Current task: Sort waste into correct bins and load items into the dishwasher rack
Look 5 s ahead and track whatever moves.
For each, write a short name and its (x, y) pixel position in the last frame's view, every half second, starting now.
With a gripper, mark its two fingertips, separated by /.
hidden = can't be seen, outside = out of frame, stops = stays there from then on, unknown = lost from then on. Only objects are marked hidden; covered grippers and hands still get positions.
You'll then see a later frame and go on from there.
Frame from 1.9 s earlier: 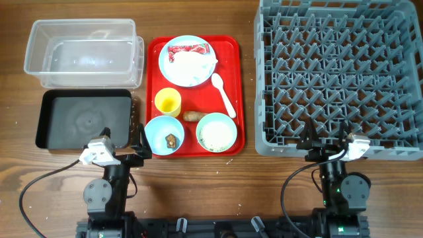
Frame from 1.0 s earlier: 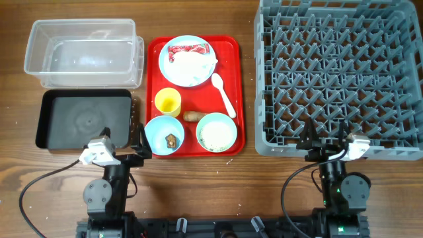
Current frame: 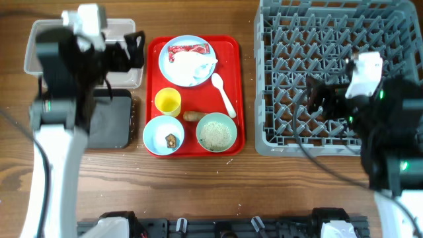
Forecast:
red wrapper: (188, 52) (189, 52) (189, 52) (190, 52) hidden (98, 38) (96, 44) (93, 53) (91, 63) stops
crumpled white napkin: (192, 67) (193, 67) (194, 68) (195, 68) (183, 46) (133, 41) (114, 43) (114, 51) (115, 59) stops
robot's left gripper: (105, 35)/(142, 35) (173, 35)/(198, 47) (179, 46)/(194, 68) (190, 67)/(190, 67) (168, 28)/(168, 28) (103, 41)/(103, 41) (92, 46)/(122, 38) (152, 63)/(182, 63) (188, 93)/(216, 100) (223, 123)/(243, 128) (231, 127)/(238, 129)
robot's right gripper: (308, 79)/(347, 74) (290, 76)/(323, 73) (286, 78)/(318, 77) (286, 78)/(318, 77) (286, 78)/(317, 77) (286, 77)/(317, 76) (286, 77)/(317, 77) (286, 74)/(317, 74) (286, 74)/(317, 74) (309, 62)/(344, 70) (311, 63)/(347, 72)

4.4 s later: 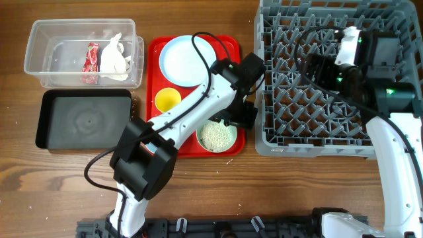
pale green bowl: (216, 132) (216, 132) (213, 124) (192, 99) (98, 101) (84, 103) (76, 103) (77, 101) (95, 83) (135, 38) hidden
white rice: (215, 136) (215, 136) (214, 129) (191, 103) (96, 102) (85, 119) (77, 128) stops
robot's left gripper: (221, 120)/(246, 127) (231, 125)/(238, 127) (232, 130)/(232, 130) (208, 98)/(208, 98) (116, 89)/(116, 89) (92, 96)/(92, 96) (65, 93)/(65, 93) (63, 90)/(63, 90) (63, 91)/(63, 91) (81, 51)/(81, 51) (209, 55)/(209, 55)
robot's right gripper: (302, 64)/(337, 70) (311, 63)/(347, 72) stops

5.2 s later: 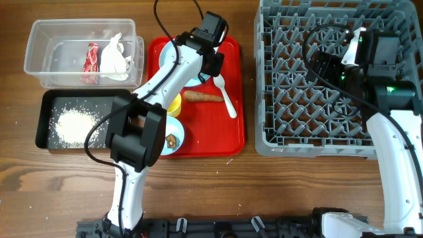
light blue bowl: (163, 135) (163, 135) (146, 122) (130, 109) (148, 106) (175, 105) (202, 104) (207, 110) (207, 117) (206, 125) (204, 123)
brown food scrap: (171, 141) (171, 141) (153, 128) (136, 116) (121, 114) (107, 115) (93, 116) stops
robot's left gripper: (201, 62)/(213, 66) (173, 104)/(194, 106) (180, 136)/(188, 137) (177, 113)/(177, 113) (81, 88)/(81, 88) (67, 74)/(67, 74) (214, 91)/(214, 91) (220, 129)/(221, 129) (198, 95)/(216, 100) (164, 81)/(182, 82) (109, 74)/(136, 65)
robot's right gripper: (310, 63)/(344, 74) (311, 59)/(345, 70) (308, 62)/(341, 72) (308, 62)/(341, 72) (307, 61)/(339, 72) (307, 61)/(339, 72) (306, 63)/(339, 74) (306, 63)/(339, 74) (300, 63)/(331, 74) (243, 64)/(272, 66) (214, 117)/(233, 118)

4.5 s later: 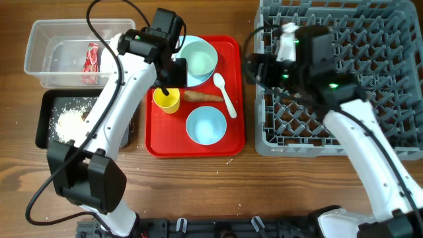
light blue bowl: (206, 125) (204, 123) (202, 121) (264, 51) (298, 14) (302, 11) (286, 22) (277, 34) (275, 38) stops
robot's left gripper: (164, 81)/(182, 82) (109, 74)/(136, 65) (105, 74)/(137, 63) stops
robot's right gripper: (243, 64)/(272, 66) (214, 117)/(233, 118) (220, 124)/(220, 124) (270, 72)/(270, 72) outside (308, 15)/(309, 15) (283, 21)/(289, 19) (242, 25)/(270, 18) (191, 74)/(222, 74) (195, 45)/(227, 45) (205, 52)/(222, 54)

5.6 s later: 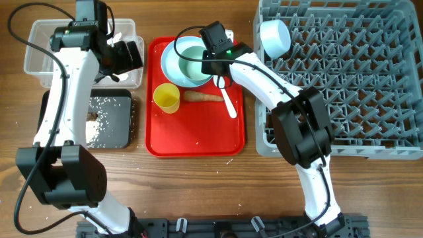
pale green bowl: (197, 63) (292, 42) (313, 57) (297, 60) (285, 71) (276, 80) (277, 82) (277, 87) stops
carrot: (203, 97) (203, 97) (203, 97) (203, 97) (203, 97) (203, 97) (203, 97) (203, 97) (203, 97) (204, 102) (212, 125)
yellow cup: (167, 98) (167, 98) (167, 98) (167, 98) (167, 98) (167, 98) (167, 98) (167, 98) (167, 98) (166, 101) (162, 112)
robot's right gripper: (215, 64)/(216, 64) (334, 63)/(334, 63) (314, 53)/(314, 53) (300, 65)/(301, 65) (247, 82)/(277, 69) (231, 116)/(235, 115) (255, 125)/(260, 124) (203, 77)/(233, 74) (205, 61)/(220, 64) (205, 81)/(212, 83) (206, 78)/(207, 79)

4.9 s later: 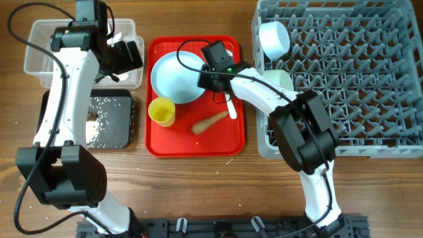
light blue plate: (179, 77) (215, 20) (288, 41) (316, 48) (319, 47) (319, 44) (317, 38) (319, 40) (324, 46) (330, 32) (327, 33)
carrot: (210, 122) (224, 138) stops
robot's right gripper: (207, 81)/(207, 81) (254, 22)/(254, 23) (359, 17)/(360, 17) (347, 24)/(347, 23) (355, 27)/(356, 26) (355, 26)/(355, 25) (350, 26)/(351, 26) (352, 27)/(353, 27) (357, 31)/(357, 31) (347, 21)/(348, 21) (342, 23)/(342, 23)

